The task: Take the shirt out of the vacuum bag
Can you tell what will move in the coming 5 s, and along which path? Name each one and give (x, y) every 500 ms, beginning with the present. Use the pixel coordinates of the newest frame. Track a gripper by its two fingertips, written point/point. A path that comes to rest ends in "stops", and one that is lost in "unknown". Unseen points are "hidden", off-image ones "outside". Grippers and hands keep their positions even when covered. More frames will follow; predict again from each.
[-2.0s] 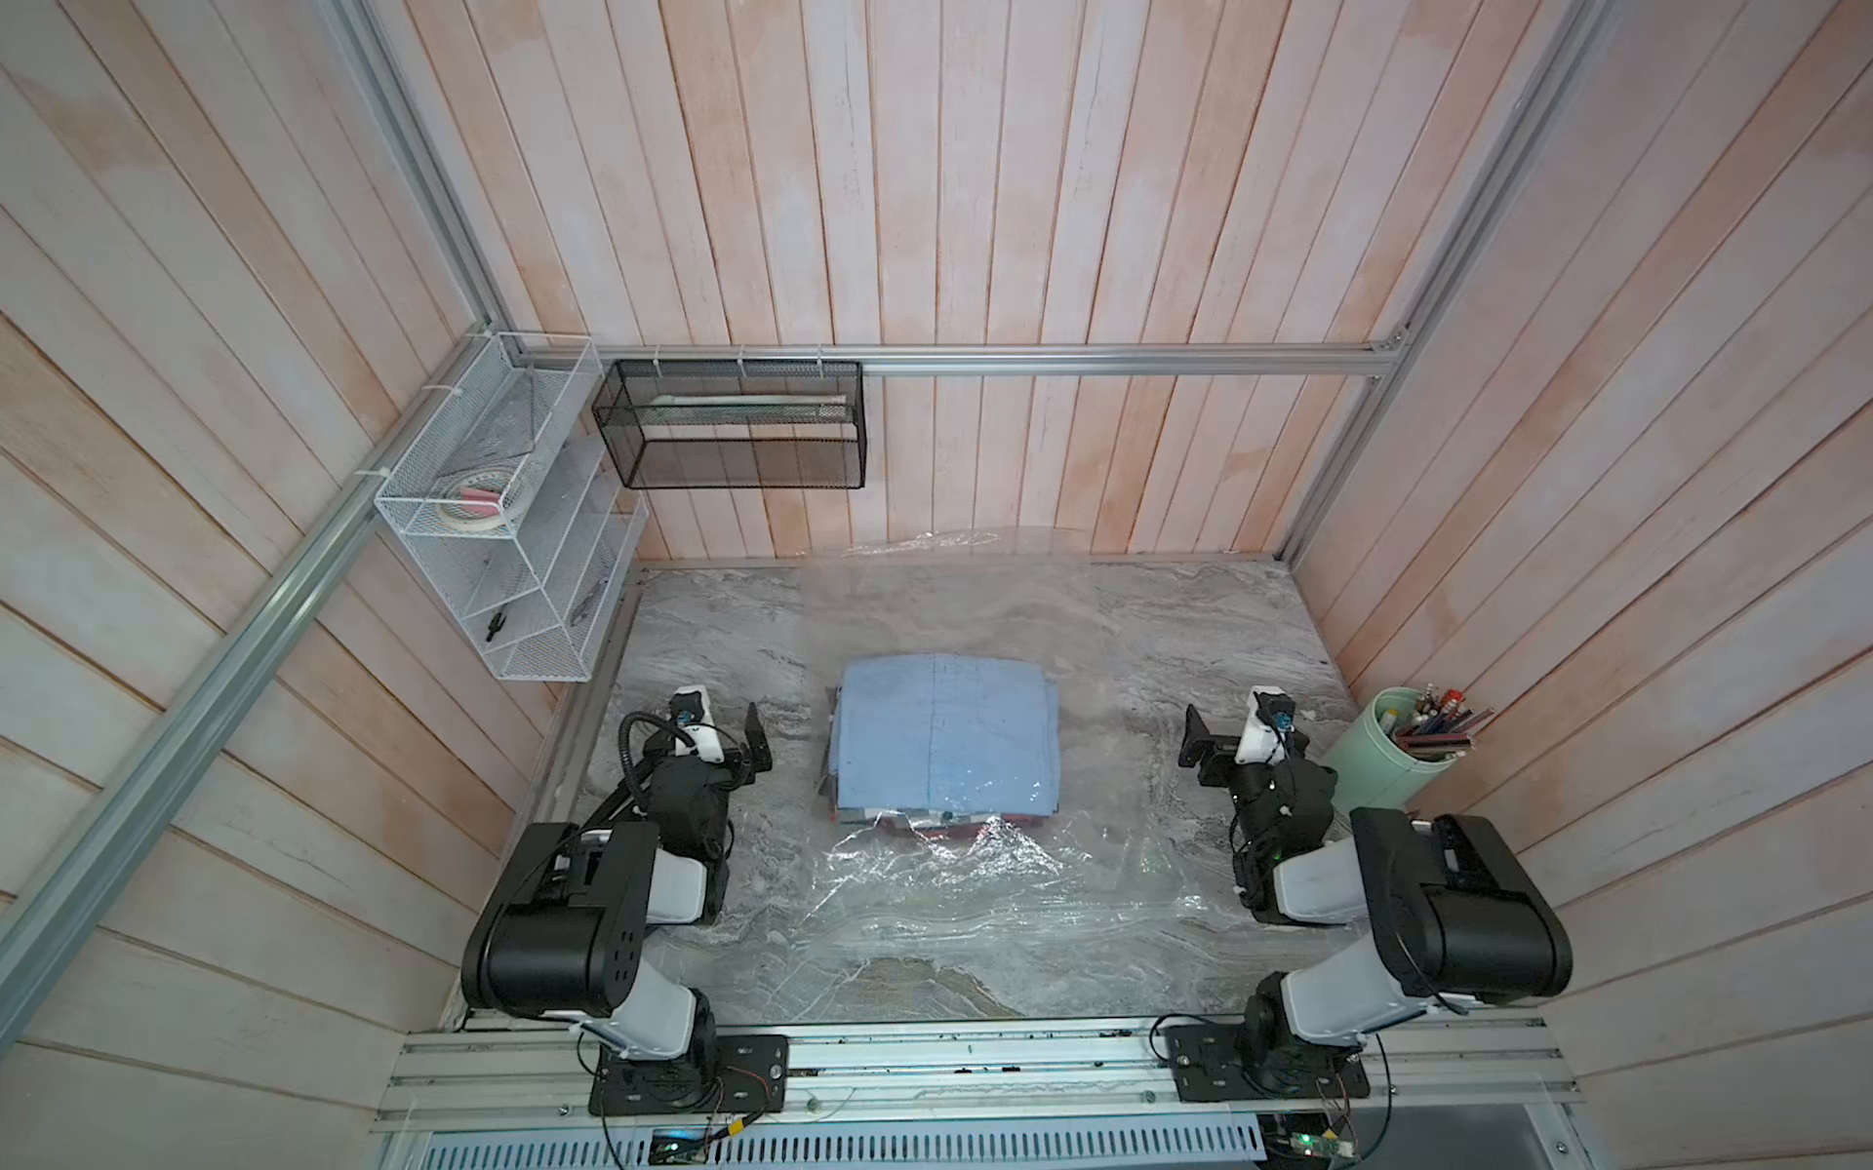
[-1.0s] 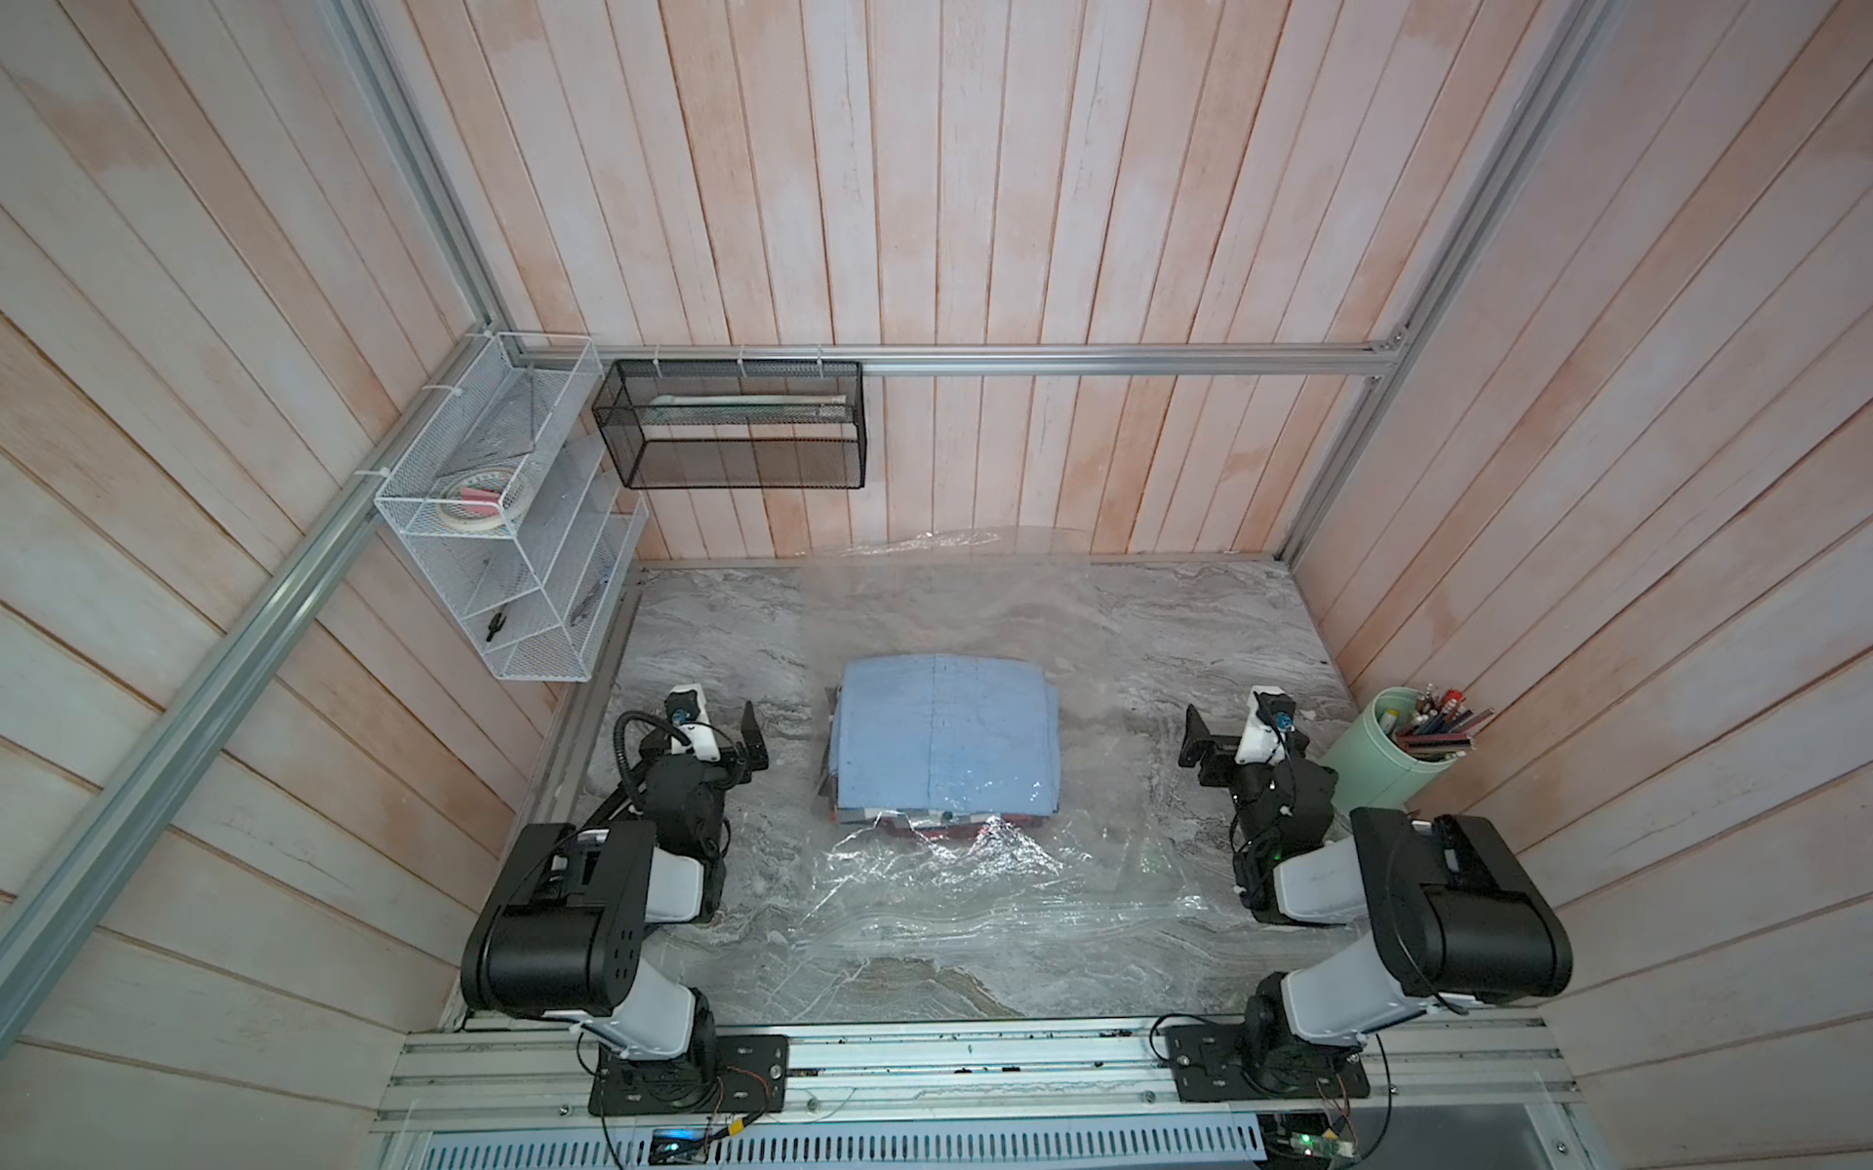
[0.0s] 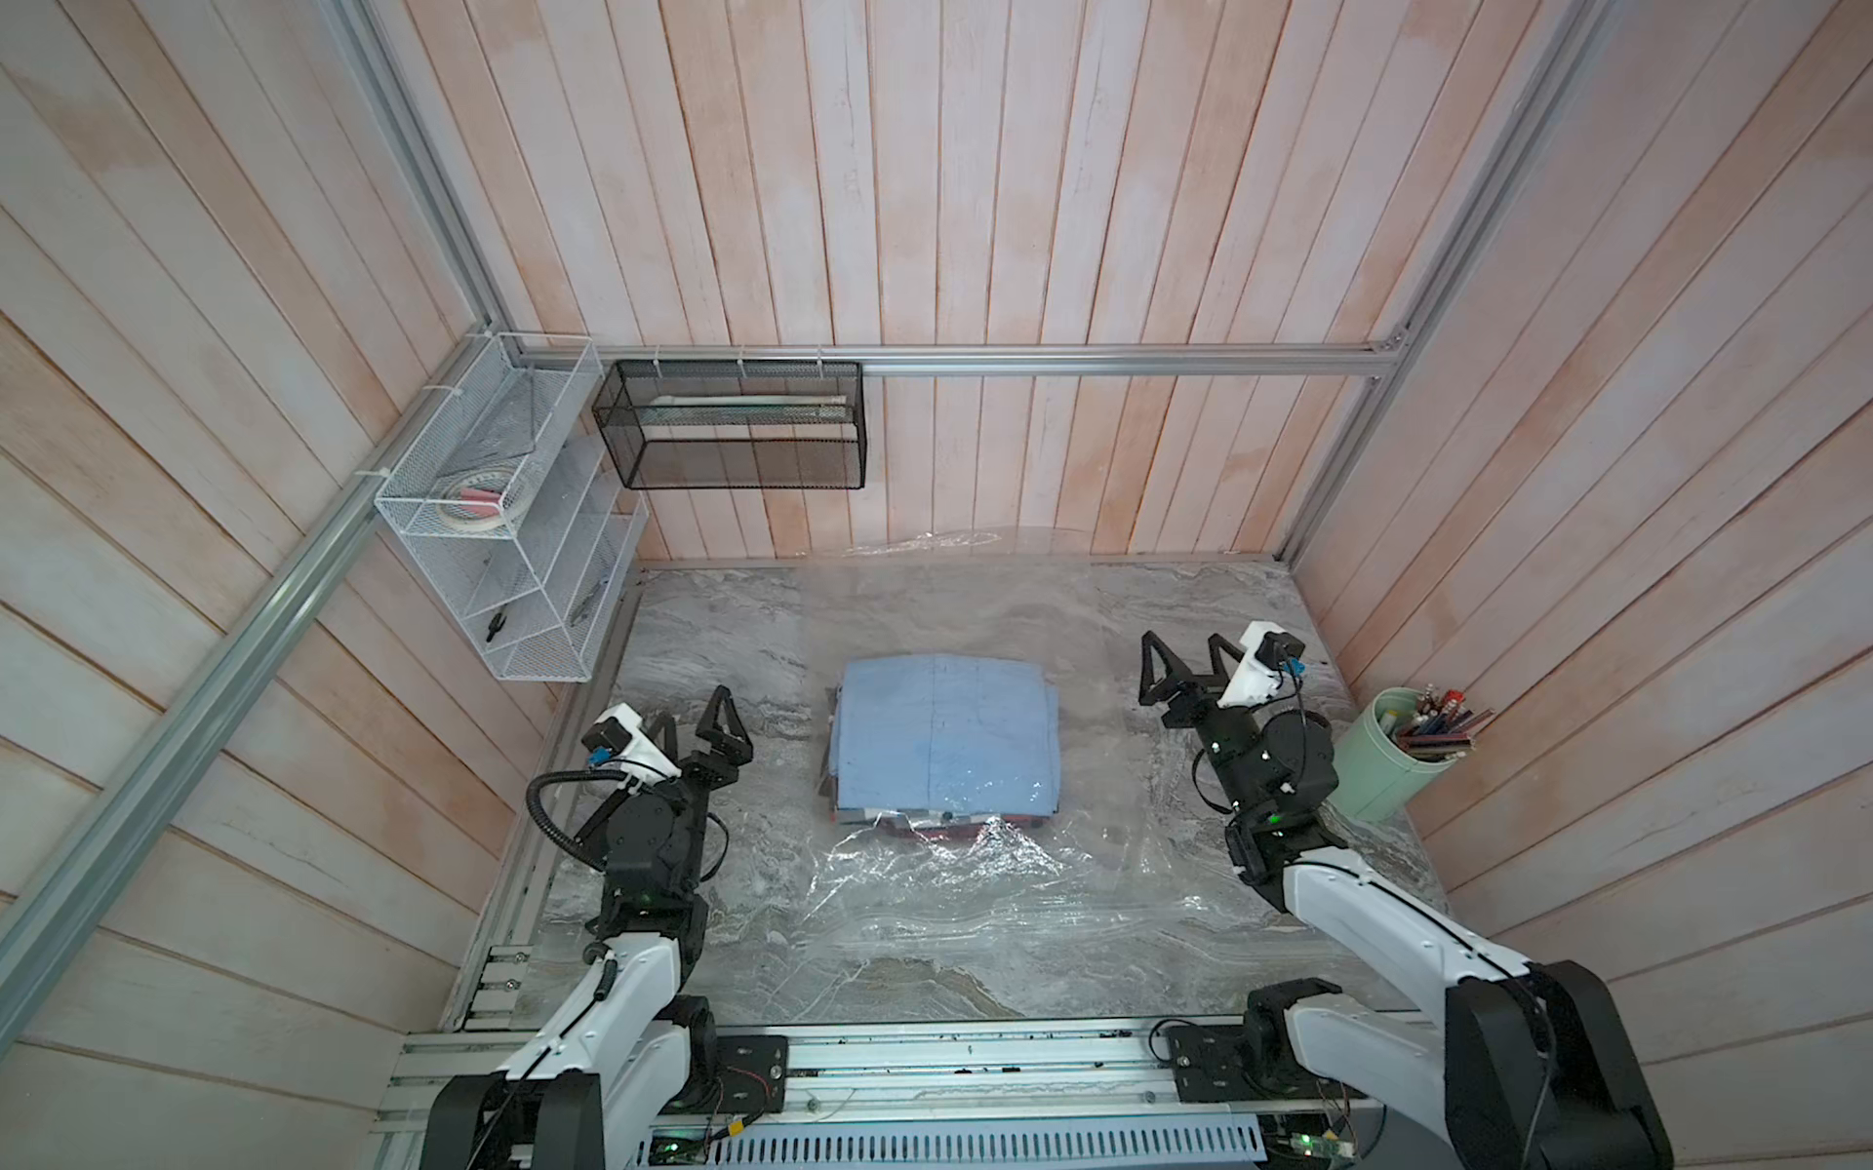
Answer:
clear plastic vacuum bag: (945, 731) (945, 731) (945, 731) (945, 726) (921, 737) (895, 749) stops
robot's left gripper: (668, 713)/(724, 689) (774, 706)/(822, 696) (846, 716)/(875, 713) (891, 732)/(892, 732) (896, 770)/(897, 770) (889, 786)/(927, 782) (867, 747)/(930, 740) (886, 732)/(933, 738) (1035, 788)/(1100, 828) (1079, 809)/(1147, 857) (1061, 785)/(1119, 825)
robot's right gripper: (1147, 635)/(1208, 638) (1071, 671)/(1117, 681) (1034, 706)/(1079, 723) (988, 675)/(1029, 691) (921, 647)/(961, 656) (888, 653)/(929, 654) (982, 532)/(1034, 527) (1073, 582)/(1116, 590) (1227, 619)/(1273, 656) (1275, 633)/(1325, 678) (1296, 638)/(1346, 684)

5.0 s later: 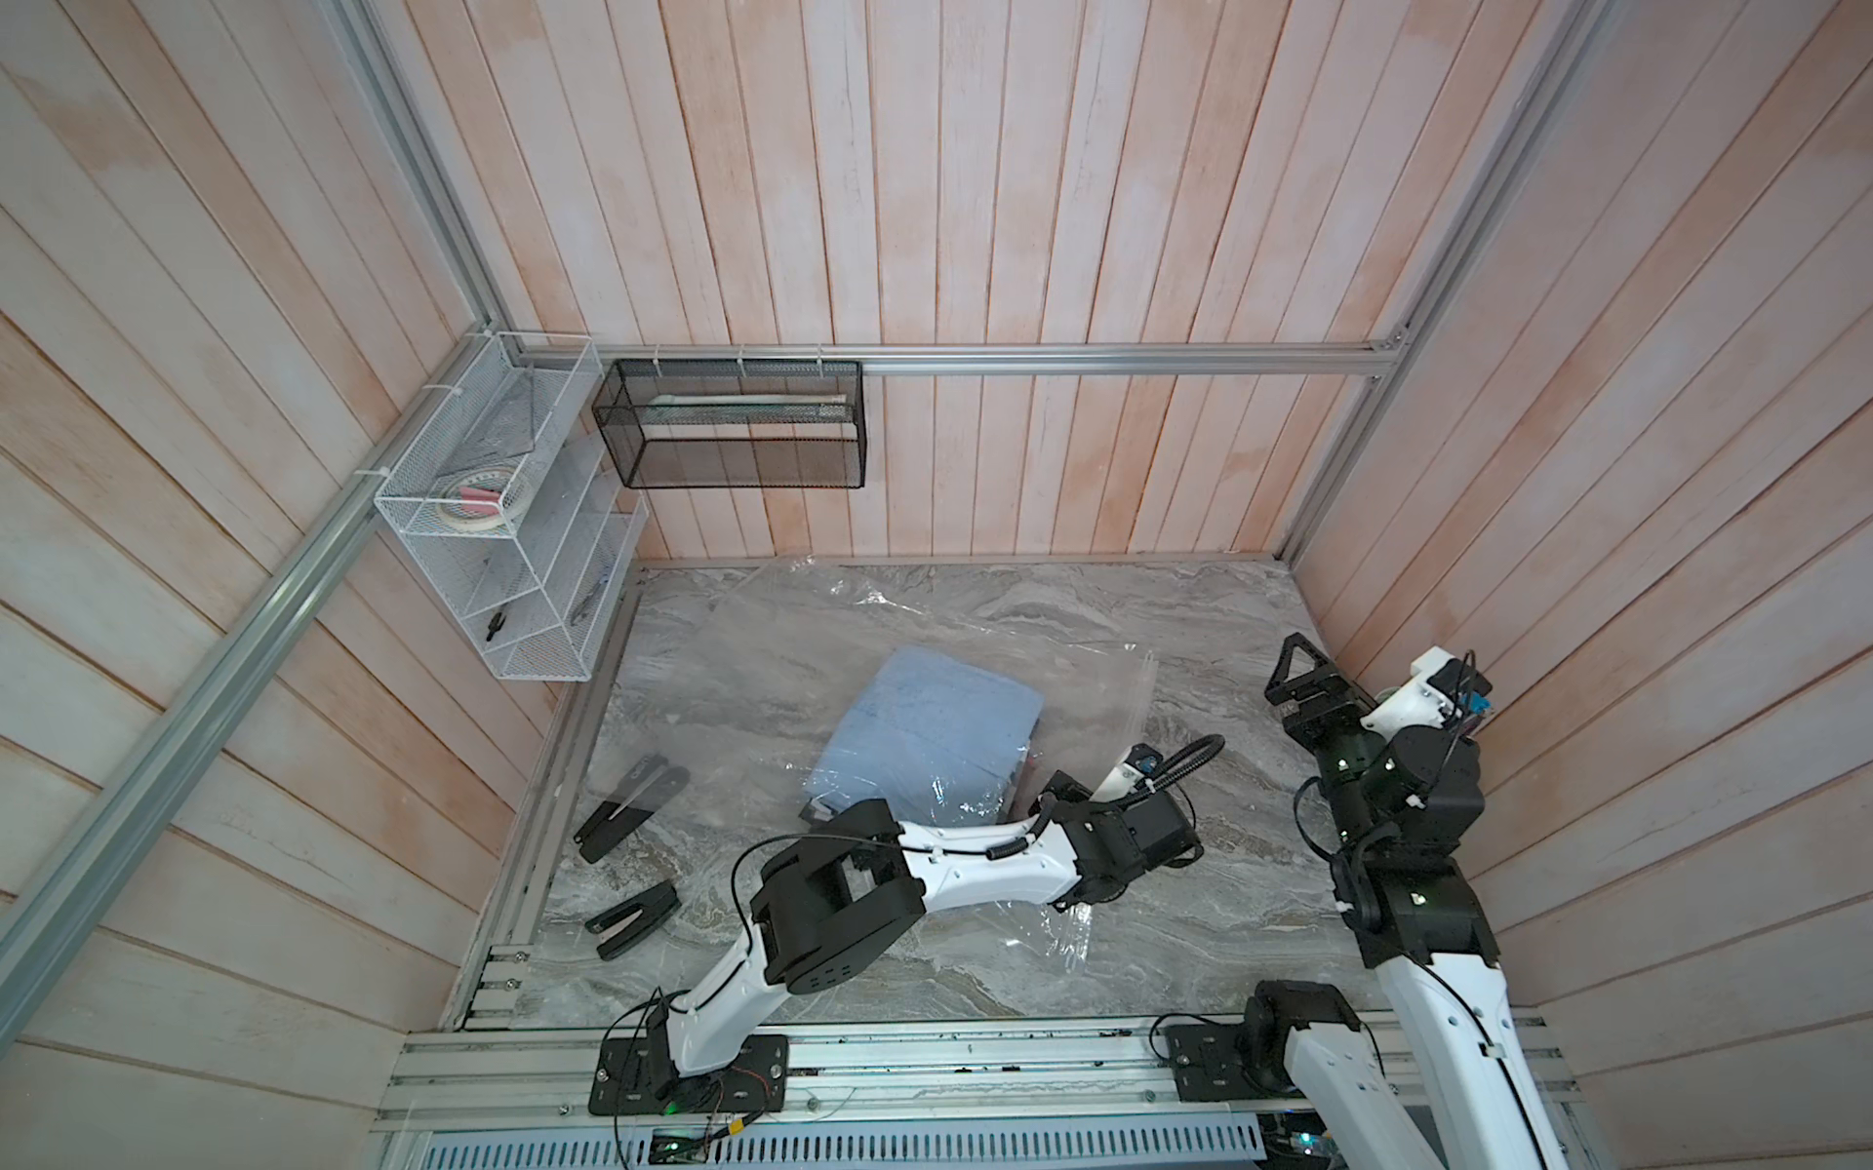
clear plastic vacuum bag: (893, 749) (890, 746) (873, 729) (864, 720) stops
robot's left gripper: (1061, 785)/(1119, 825) (1064, 786)/(1085, 802) (1003, 700)/(1005, 701) (946, 696)/(947, 696) (931, 693)/(933, 693) (952, 709)/(953, 710) (947, 722)/(948, 722) (940, 726)/(942, 726) (935, 734)/(936, 734) (929, 737)/(930, 737) (920, 720)/(921, 721)
robot's right gripper: (1296, 638)/(1346, 684) (1287, 643)/(1337, 687) (1219, 673)/(1265, 708) (1108, 690)/(1151, 709) (1060, 686)/(1095, 705) (1015, 714)/(1042, 725) (997, 715)/(1019, 722) (984, 719)/(1005, 726) (978, 720)/(989, 724) (985, 717)/(986, 717) (1016, 715)/(1017, 716)

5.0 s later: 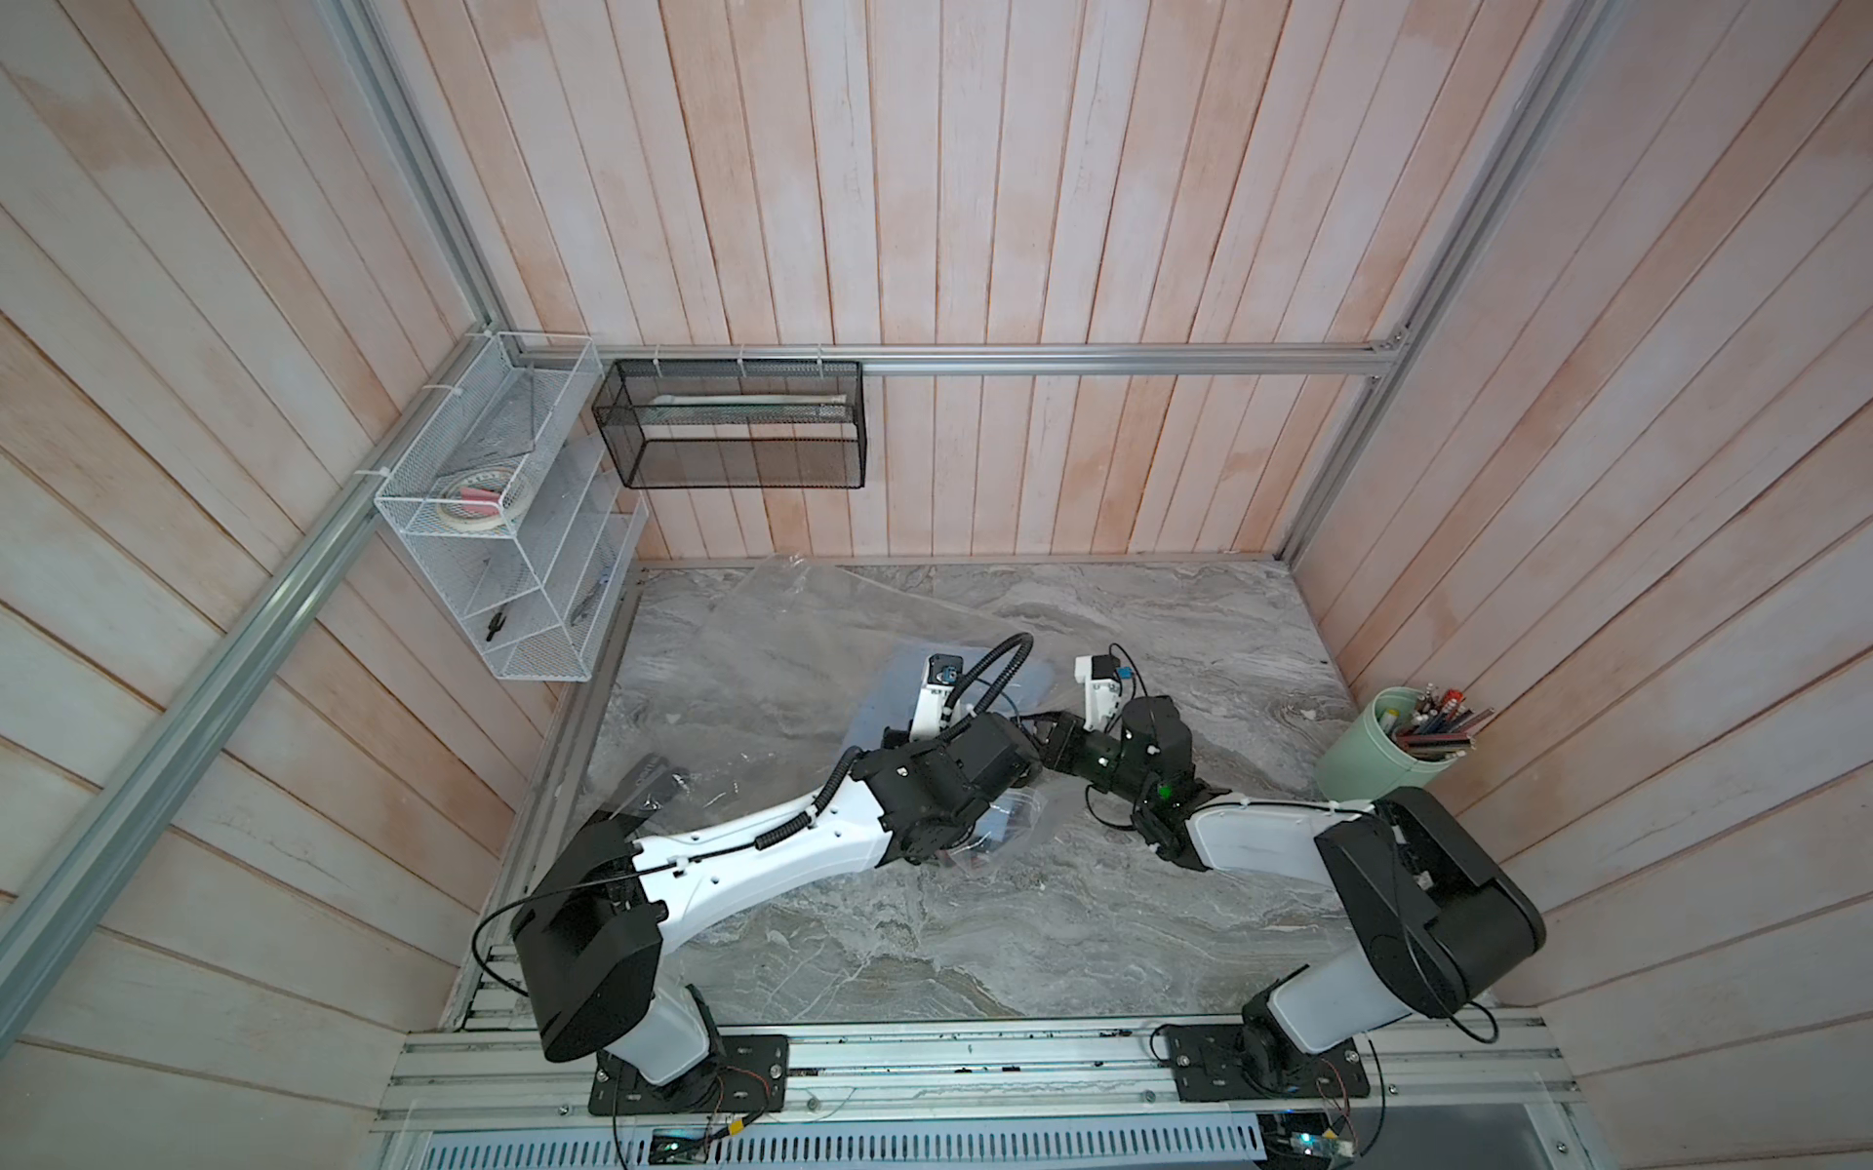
light blue folded shirt: (948, 737) (976, 742) (1013, 736) (1067, 707) (1140, 656) (1184, 614) (1183, 599) (1170, 629) (1164, 660) (1174, 663) (1179, 661)
robot's left gripper: (920, 722)/(921, 722) (917, 717)/(918, 717) (911, 712)/(912, 712) (901, 710)/(903, 710) (892, 722)/(893, 722) (883, 728)/(885, 728) (882, 733)/(884, 734) (887, 734)/(888, 734) (893, 734)/(894, 734) (910, 722)/(912, 722) (920, 716)/(921, 716)
robot's right gripper: (1015, 717)/(1015, 717) (1025, 711)/(1027, 712) (1052, 700)/(1053, 701) (1098, 646)/(1099, 647) (1202, 567)/(1203, 567) (1231, 527)/(1232, 528) (1229, 514)/(1230, 515) (1223, 631)/(1224, 633) (1214, 656)/(1240, 688) (1177, 613)/(1220, 652) (1067, 661)/(1108, 676)

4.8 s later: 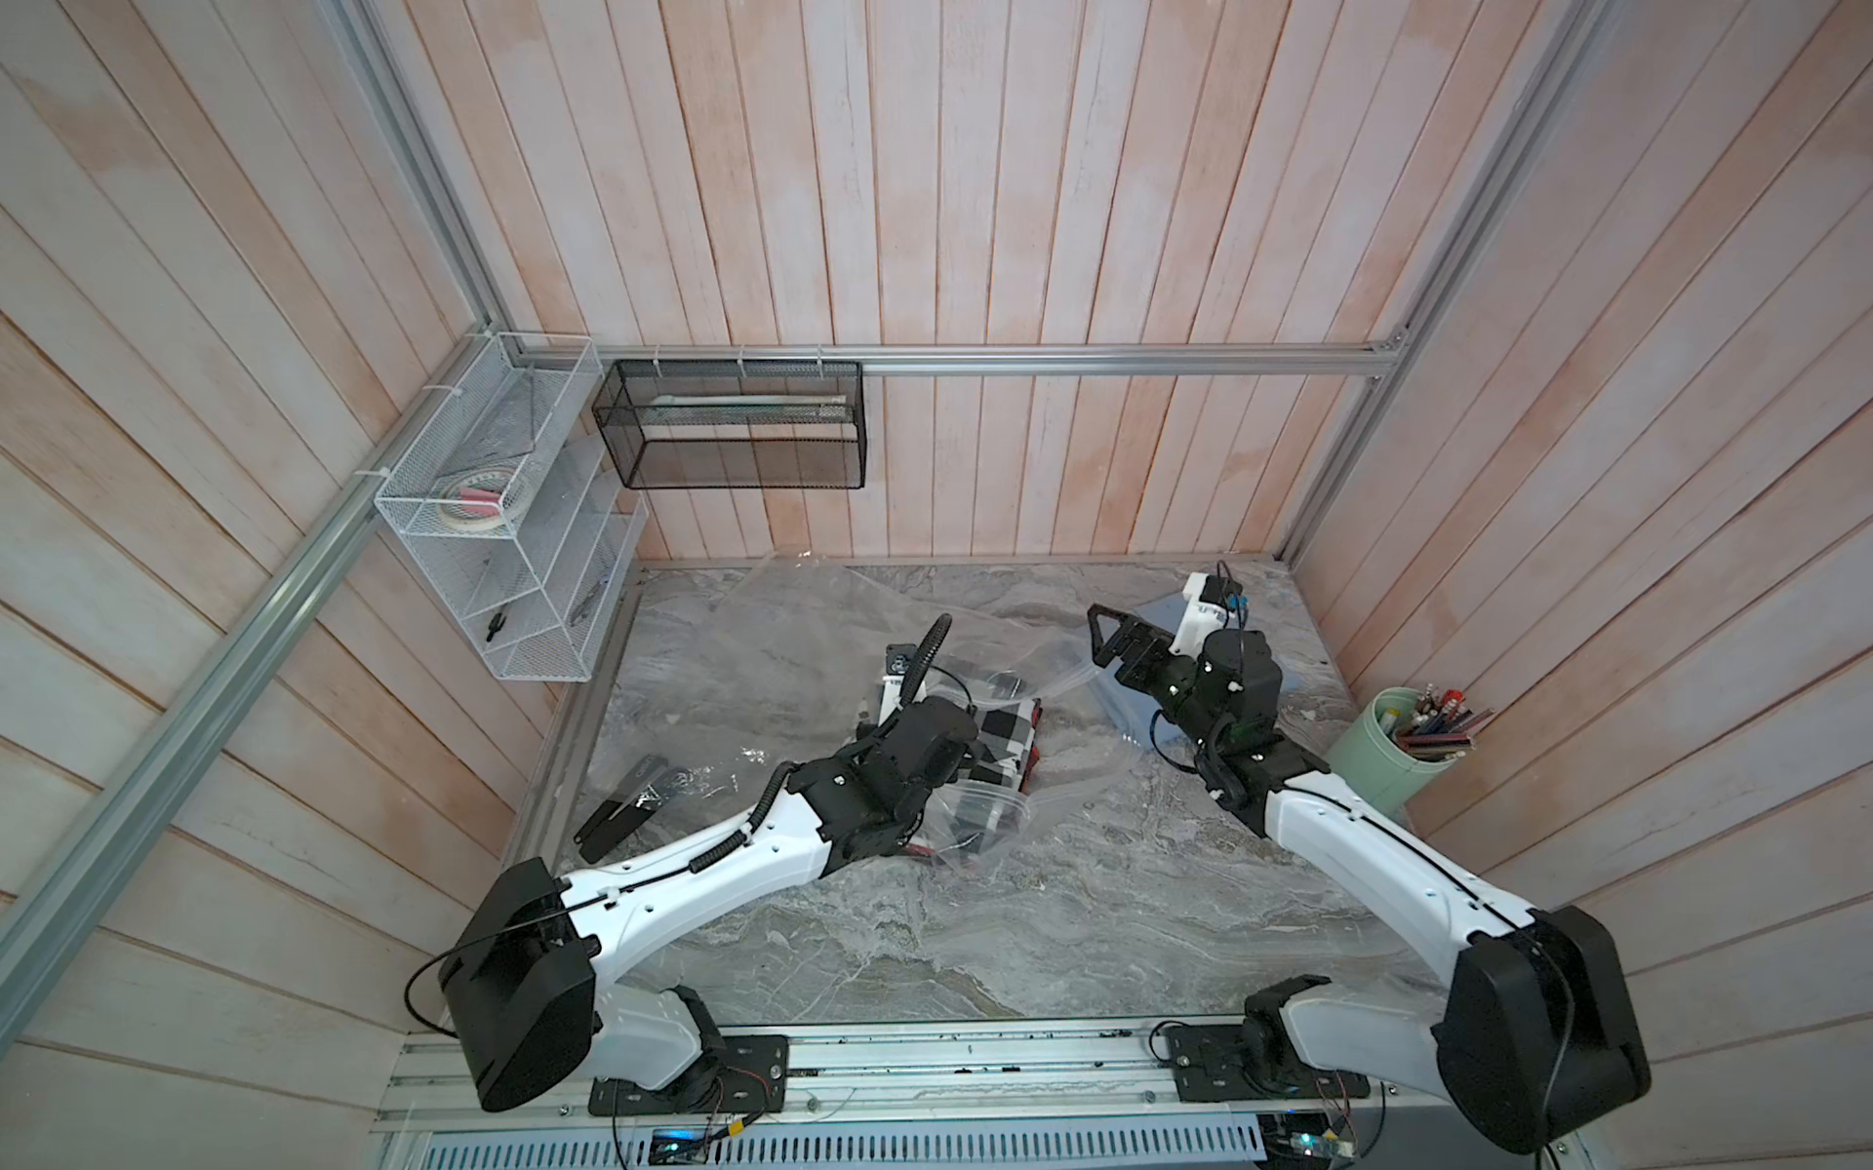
robot's left gripper: (919, 713)/(920, 713) (933, 726)/(934, 726) (940, 733)/(941, 733) (975, 719)/(977, 719) (1008, 722)/(1010, 723) (1017, 742)/(1019, 742) (1013, 751)/(1015, 751) (1003, 760)/(1005, 761) stops
robot's right gripper: (1094, 610)/(1141, 631) (1032, 711)/(1070, 722) (1058, 729)/(1094, 734) (1042, 779)/(1076, 782) (1021, 773)/(1054, 775) (1015, 737)/(1045, 741) (999, 745)/(1024, 750) (990, 744)/(1007, 747) (989, 733)/(1001, 735) (985, 729)/(987, 730) (986, 726)/(988, 726)

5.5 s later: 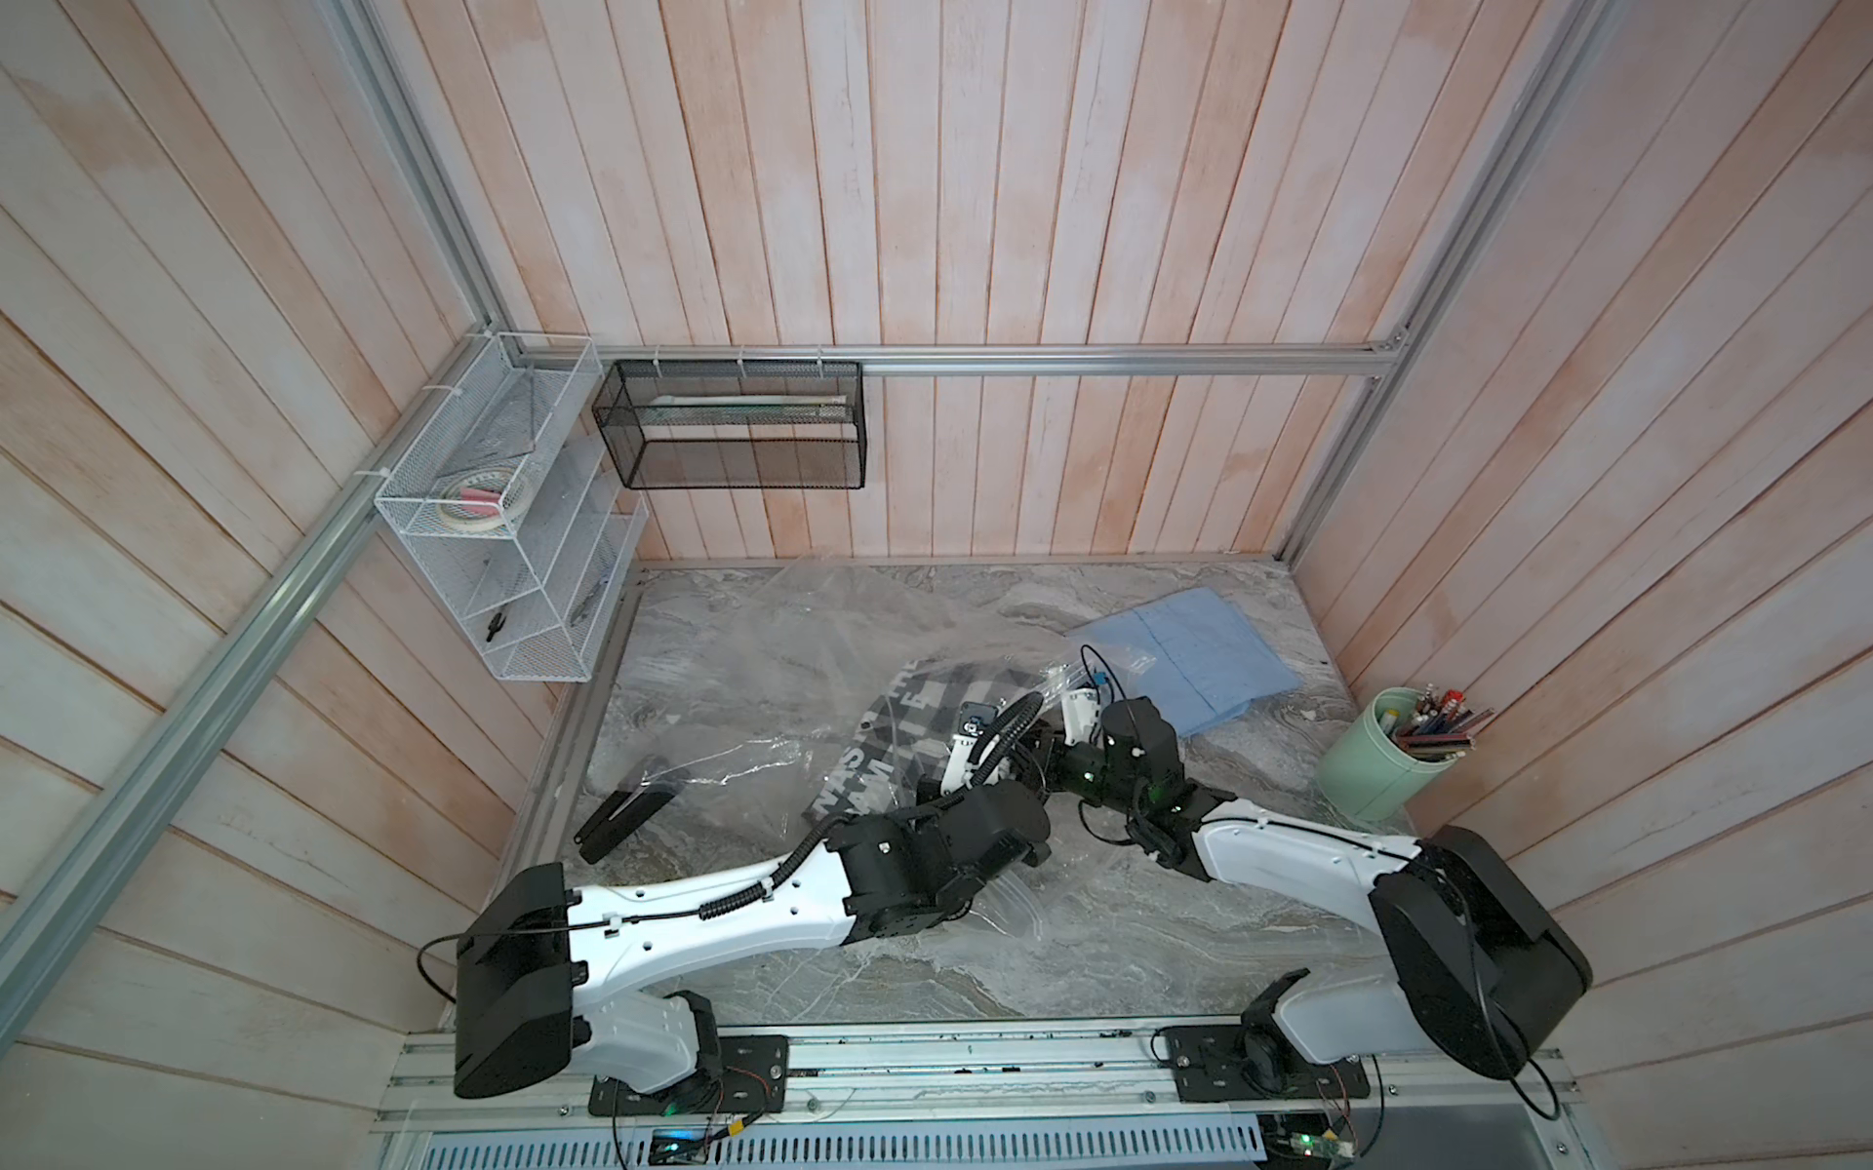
clear plastic vacuum bag: (893, 737) (893, 737) (898, 741) (914, 755) (925, 771) (927, 775) (920, 762) (902, 737) (877, 715) (860, 708) (853, 710)
black and white plaid shirt: (934, 755) (934, 755) (939, 760) (956, 779) (976, 804) (992, 821) (1005, 815) (1016, 782) (1010, 739) (1037, 679) (1103, 616)
red and black plaid shirt: (945, 766) (945, 766) (949, 770) (958, 786) (967, 804) (971, 813) (967, 807) (961, 787) (949, 762) (945, 748) (948, 745)
robot's left gripper: (990, 767)/(991, 767) (988, 767)/(989, 767) (988, 766)/(989, 767) (984, 762)/(986, 762) (981, 759)/(982, 759) (982, 741)/(983, 741) (978, 724)/(980, 724) (954, 696)/(955, 696) (913, 677)/(915, 677) (877, 688)/(878, 688) (864, 708)/(866, 707)
robot's right gripper: (998, 738)/(1000, 738) (1000, 756)/(1009, 756) (1007, 756)/(1008, 756) (1026, 772)/(1028, 771) (1026, 824)/(1027, 824) (1025, 851)/(1026, 851) (1035, 848)/(1037, 848) (1077, 761)/(1078, 761) (1057, 682)/(1059, 682) (1069, 589)/(1070, 589) (1186, 515)/(1187, 516)

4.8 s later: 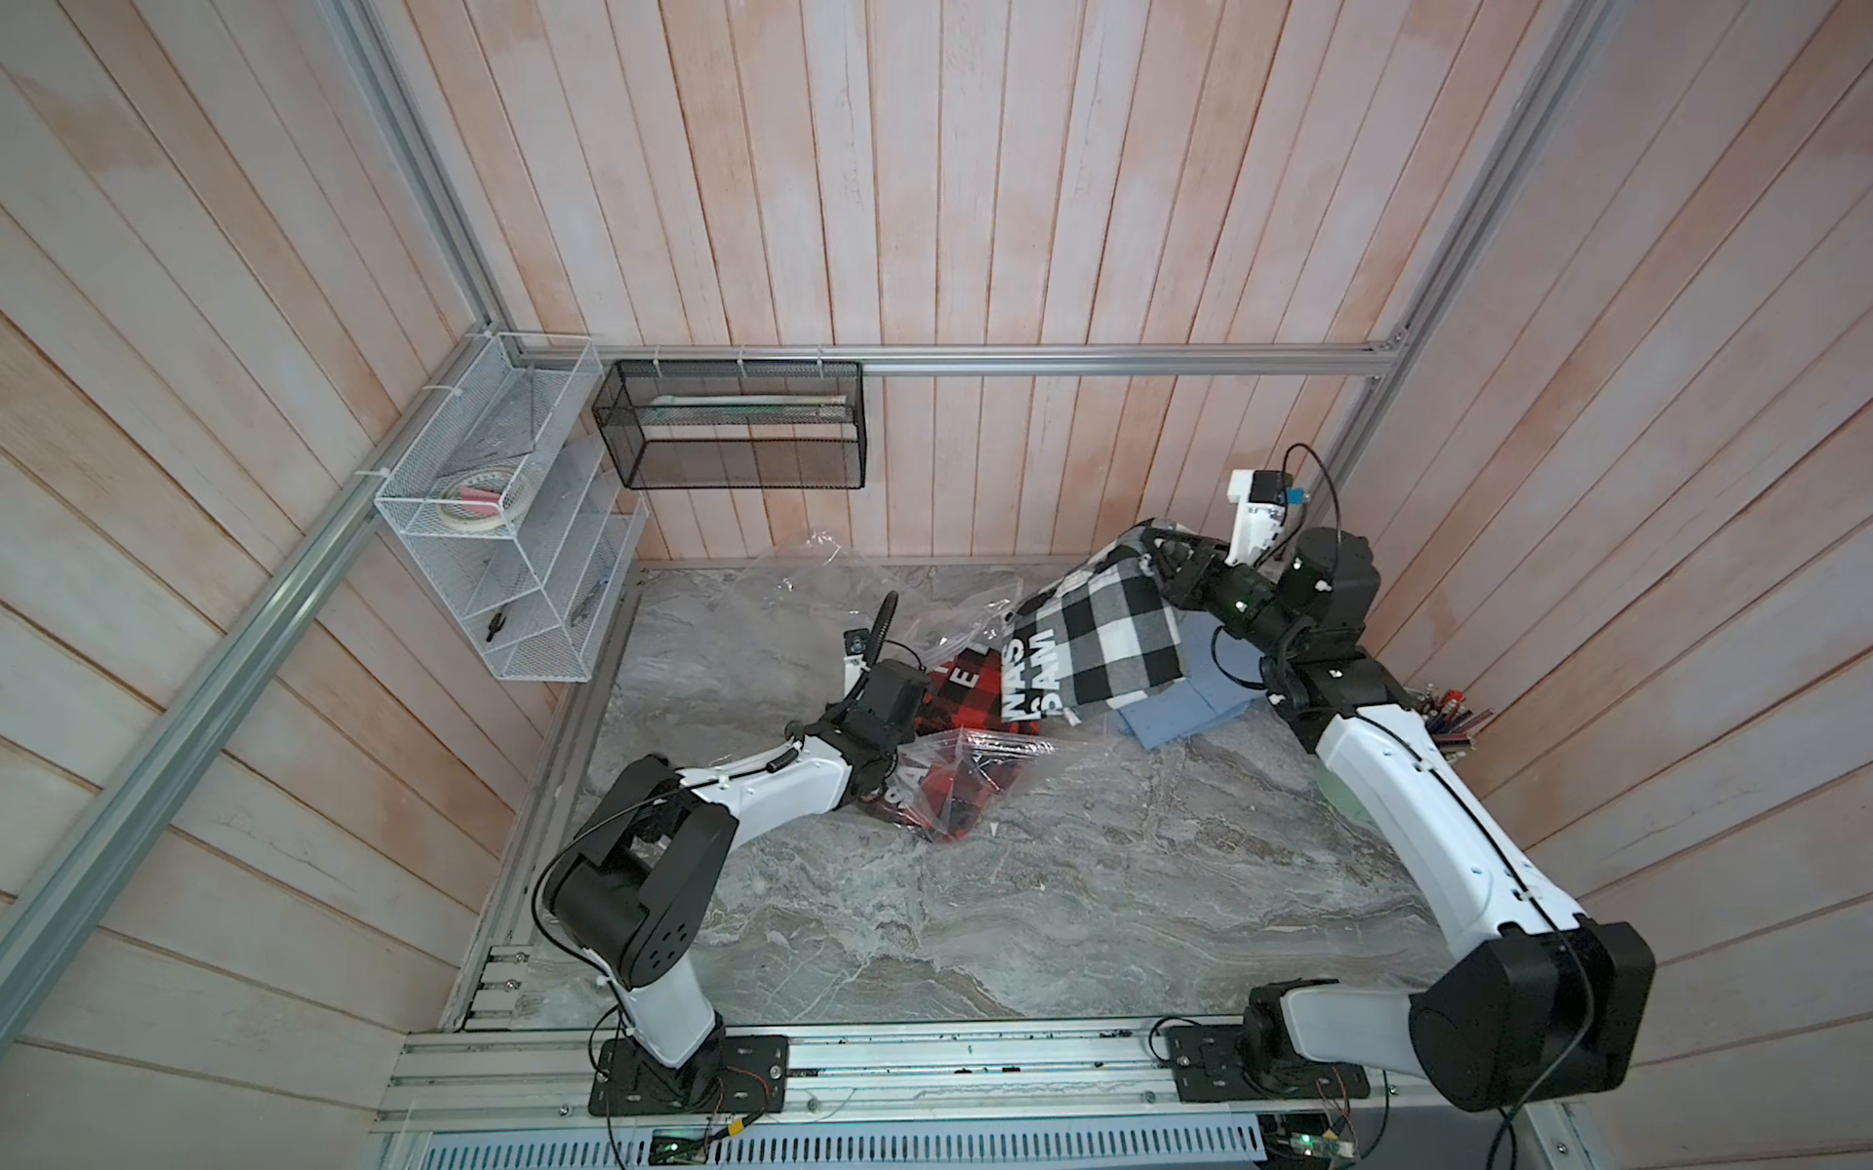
black and white plaid shirt: (1092, 632) (1120, 593) (1147, 555) (1150, 591) (1159, 629) (1168, 638) (1171, 642) (1175, 647) (1174, 649) stops
robot's right gripper: (1147, 532)/(1148, 532) (1202, 489)/(1204, 490) (1192, 480)/(1192, 481) (1186, 537)/(1187, 537) (1212, 612)/(1213, 613) (1224, 642)/(1226, 643) (1220, 689)/(1221, 691) (1218, 681)/(1241, 711) (1225, 658)/(1249, 689) (1184, 646)/(1206, 673) (1166, 603)/(1197, 626)

